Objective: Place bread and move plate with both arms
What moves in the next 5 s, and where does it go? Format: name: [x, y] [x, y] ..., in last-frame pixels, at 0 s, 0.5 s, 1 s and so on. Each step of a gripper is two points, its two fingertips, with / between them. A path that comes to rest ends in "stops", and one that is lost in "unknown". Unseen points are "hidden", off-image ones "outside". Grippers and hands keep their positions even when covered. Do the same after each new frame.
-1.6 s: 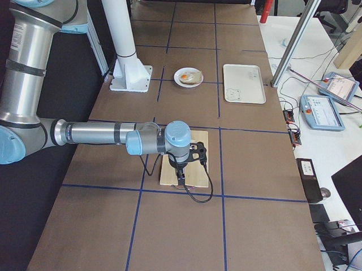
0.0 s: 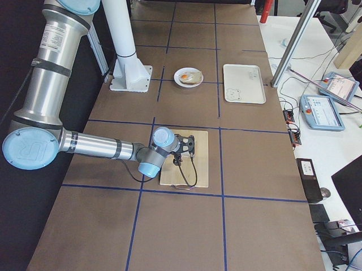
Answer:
plain bread slice: [187, 149] [187, 149] [187, 149] [187, 149] [188, 146] [192, 136] [197, 126] [197, 109] [196, 90] [196, 72] [194, 72]
robot's right gripper: [181, 145]/[181, 161] [182, 144]/[182, 158] [182, 146]/[183, 157] [182, 148]/[183, 156] [182, 152]/[182, 153] [182, 149]/[182, 150] [189, 133]/[189, 133] [203, 104]/[204, 104] [207, 79]/[207, 79] [198, 72]/[198, 72] [190, 71]/[190, 72]

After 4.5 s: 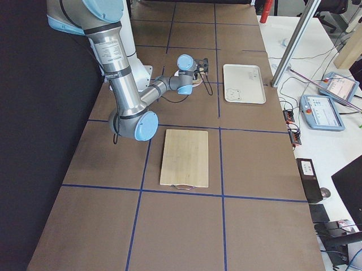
robot's left gripper: outside/[191, 2] outside/[191, 2] outside/[191, 2] outside/[191, 2] outside/[191, 2] outside/[191, 2] outside/[193, 2] outside/[200, 1] outside/[206, 2] [209, 3]/[205, 5] [207, 12]/[204, 13]
robot's right gripper: [198, 72]/[198, 72] [190, 71]/[190, 72] [189, 75]/[189, 75] [189, 77]/[189, 77] [190, 76]/[190, 81] [200, 81]/[200, 93] [206, 98]/[208, 111] [199, 132]/[205, 147] [185, 161]/[191, 179] [178, 168]/[182, 187] [178, 168]/[183, 187]

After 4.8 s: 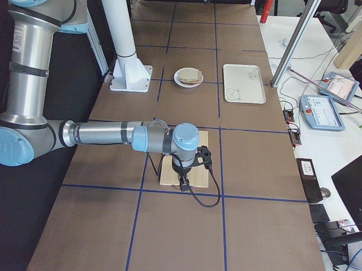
plain bread slice: [190, 75] [190, 75] [190, 75] [190, 75] [190, 75] [190, 75] [190, 76] [191, 74] [192, 71] [207, 69] [224, 67]
white plate: [188, 77] [188, 77] [188, 77] [188, 77] [188, 77] [188, 78] [188, 78] [189, 76] [190, 73] [205, 71] [222, 70]
bread slice with fried egg: [191, 78] [191, 78] [191, 78] [191, 78] [191, 78] [191, 78] [191, 78] [191, 77] [193, 74] [207, 71] [224, 70]
robot's left gripper: [208, 7]/[205, 8] [204, 26]/[202, 27] [199, 46]/[199, 45] [188, 63]/[189, 61] [186, 69]/[187, 68] [186, 71]/[187, 70] [187, 73]/[188, 72] [187, 73]/[187, 73] [188, 69]/[188, 69] [195, 64]/[196, 64] [216, 66]/[216, 66]

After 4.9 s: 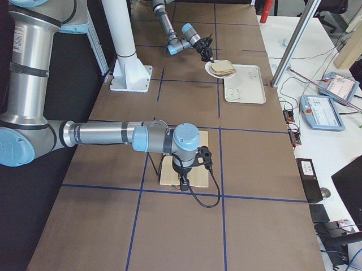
plain bread slice: [223, 67] [231, 70] [238, 74] [245, 77] stops
white plate: [221, 69] [228, 73] [236, 77] [243, 80] stops
bread slice with fried egg: [223, 69] [231, 73] [238, 77] [245, 80] stops
robot's left gripper: [213, 66]/[213, 65] [230, 69]/[231, 69] [235, 74]/[236, 73] [230, 75]/[236, 71] [224, 64]/[230, 61] [219, 44]/[222, 46] [215, 24]/[213, 31] [211, 5]/[207, 11] outside/[198, 2] outside/[194, 3] outside/[194, 3]

